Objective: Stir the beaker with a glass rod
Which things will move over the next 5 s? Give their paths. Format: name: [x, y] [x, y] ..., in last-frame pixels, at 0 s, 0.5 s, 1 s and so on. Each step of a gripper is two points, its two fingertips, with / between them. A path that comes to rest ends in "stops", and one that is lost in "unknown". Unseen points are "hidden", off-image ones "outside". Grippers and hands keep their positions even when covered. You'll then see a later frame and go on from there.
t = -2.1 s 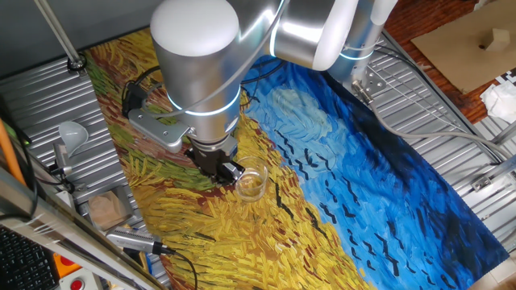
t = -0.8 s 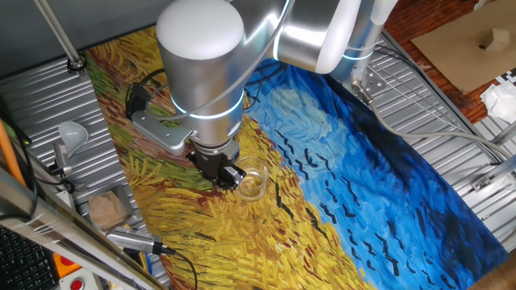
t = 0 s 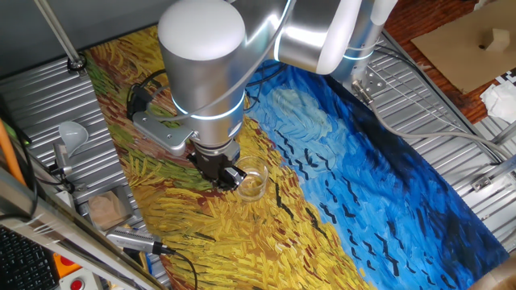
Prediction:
gripper: [219, 187]/[216, 186] [219, 188]/[217, 187] [220, 189]/[216, 187] [221, 190]/[214, 185] [214, 180]/[209, 177] [208, 172]/[205, 170] [208, 172]/[205, 171] [208, 172]/[205, 171] [208, 172]/[205, 171] [225, 179]/[225, 179] [234, 180]/[234, 180]

